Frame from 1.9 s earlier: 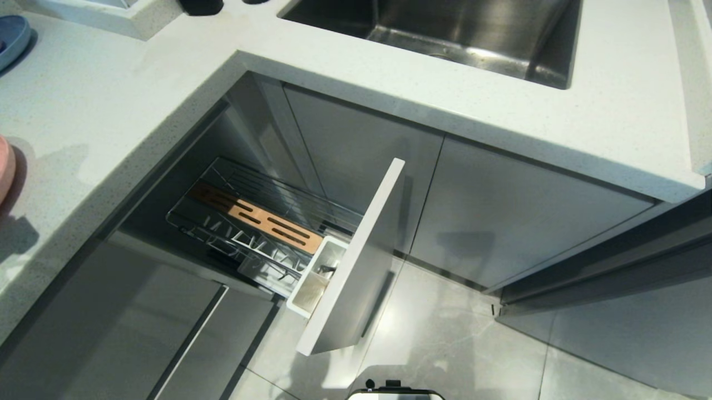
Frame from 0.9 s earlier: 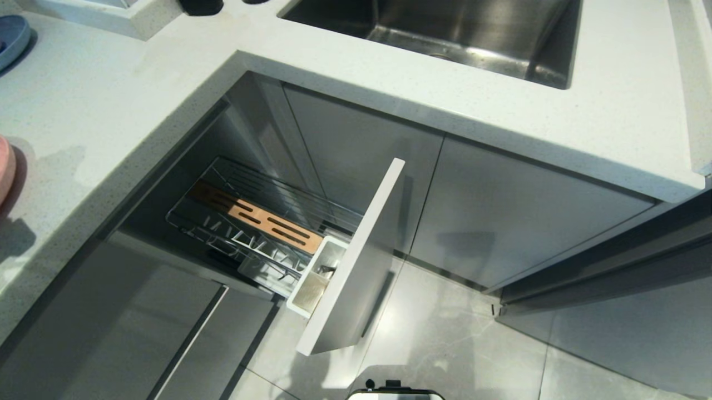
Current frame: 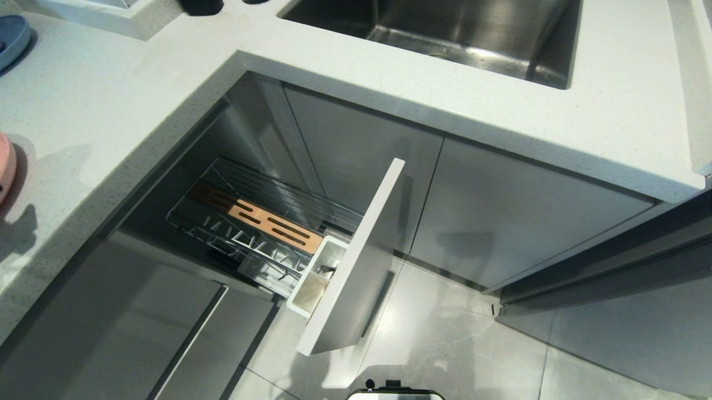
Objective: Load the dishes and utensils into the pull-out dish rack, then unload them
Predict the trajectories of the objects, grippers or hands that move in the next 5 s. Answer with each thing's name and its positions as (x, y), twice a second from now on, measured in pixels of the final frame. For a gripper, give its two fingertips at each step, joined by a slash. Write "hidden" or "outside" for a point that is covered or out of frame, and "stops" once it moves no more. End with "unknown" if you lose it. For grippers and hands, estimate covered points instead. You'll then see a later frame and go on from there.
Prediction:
pull-out dish rack drawer: (303, 253) (303, 253) (303, 253) (303, 253) (303, 253) (303, 253) (303, 254) (309, 257) (315, 261) stops
robot's left gripper: outside outside outside outside (183, 78)/(183, 77) (274, 177)/(275, 176) (315, 245)/(316, 245) (333, 273)/(334, 272) (350, 290)/(351, 290) (350, 289)/(351, 289) (341, 251)/(342, 250)

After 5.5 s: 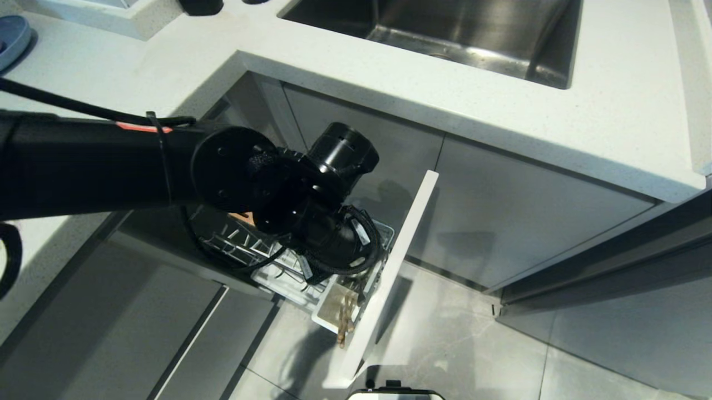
metal fork: (366, 278) (366, 278) (366, 278) (366, 278) (366, 278) (366, 278) (366, 278) (366, 278) (365, 275) (363, 270) (362, 263)
robot's left gripper: (355, 265)/(369, 257) (356, 281)/(391, 256) (357, 281)/(397, 251) (359, 282)/(400, 251) (357, 279)/(398, 247) (357, 279)/(397, 246) (366, 274)/(392, 254) (378, 267)/(382, 264) (378, 267)/(381, 264) (379, 253)/(381, 251) (376, 249)/(379, 247)

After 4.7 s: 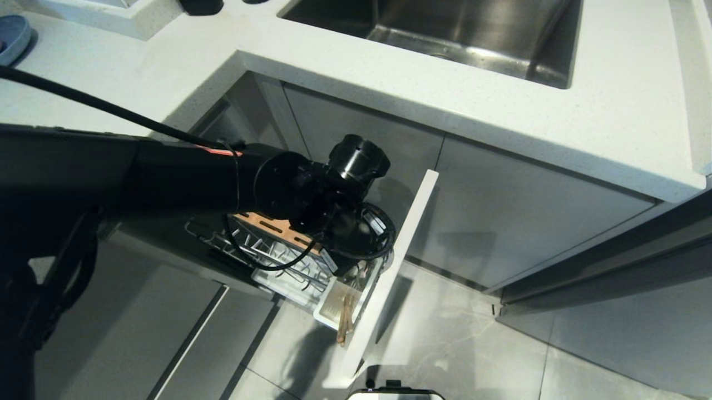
metal fork: (363, 268) (362, 261) (360, 254) (357, 237) (348, 210) (318, 162) (253, 86) (162, 19) hidden hidden hidden
robot's left gripper: (377, 252)/(380, 250) (374, 251)/(376, 250) (371, 251)/(373, 249) (365, 232)/(367, 231) (350, 205)/(352, 203) (315, 156)/(317, 154) (226, 67)/(228, 63) outside outside outside outside

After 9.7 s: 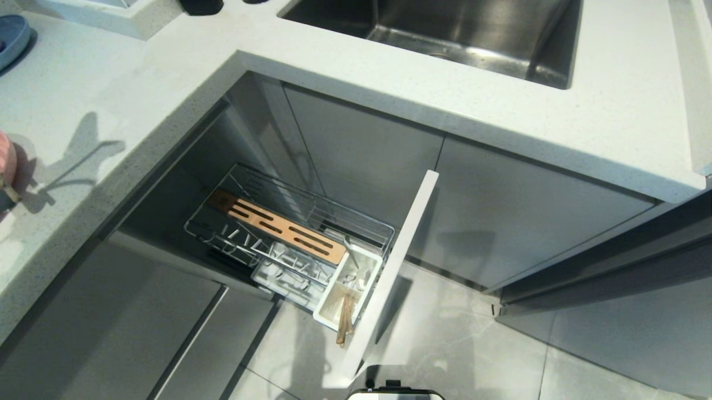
pull-out dish rack drawer: (320, 263) (320, 263) (320, 263) (320, 263) (320, 263) (320, 263) (320, 263) (320, 263) (314, 259) (300, 250) (284, 239)
robot's left gripper: outside (191, 5)/(192, 3) (334, 142)/(335, 141) (369, 212)/(370, 212) (406, 221)/(407, 221) (441, 284)/(442, 284) (423, 307)/(425, 307) (404, 291)/(405, 291) (393, 280)/(394, 280) (367, 263)/(368, 263) (328, 240)/(329, 240)

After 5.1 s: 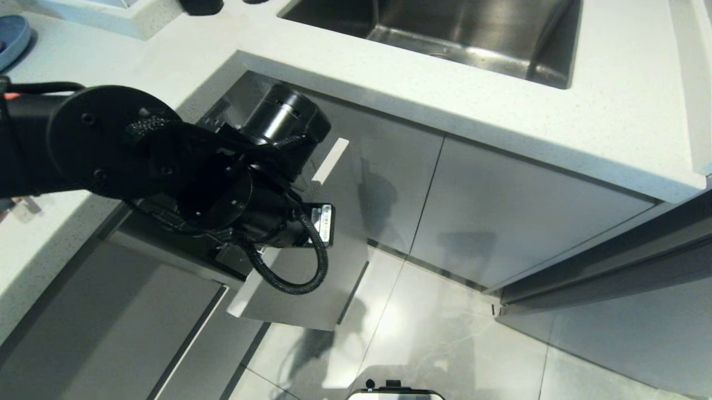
pull-out dish rack drawer: (280, 237) (245, 218) (220, 207) (220, 207) (220, 207) (220, 207) (220, 207) (220, 207) (220, 207) (227, 212) (243, 227)
metal fork: (1, 199) (1, 199) (1, 199) (1, 199) (1, 199) (1, 199) (1, 199) (1, 199) (1, 199) (9, 191) (44, 190)
wooden chopstick: (3, 184) (3, 184) (3, 184) (3, 184) (3, 184) (3, 184) (3, 184) (3, 184) (3, 184) (16, 175) (57, 176)
robot's left gripper: (316, 235)/(317, 235) (237, 208)/(238, 208) (219, 199)/(220, 199) (226, 191)/(228, 191) (148, 115)/(150, 115) outside outside outside outside stops

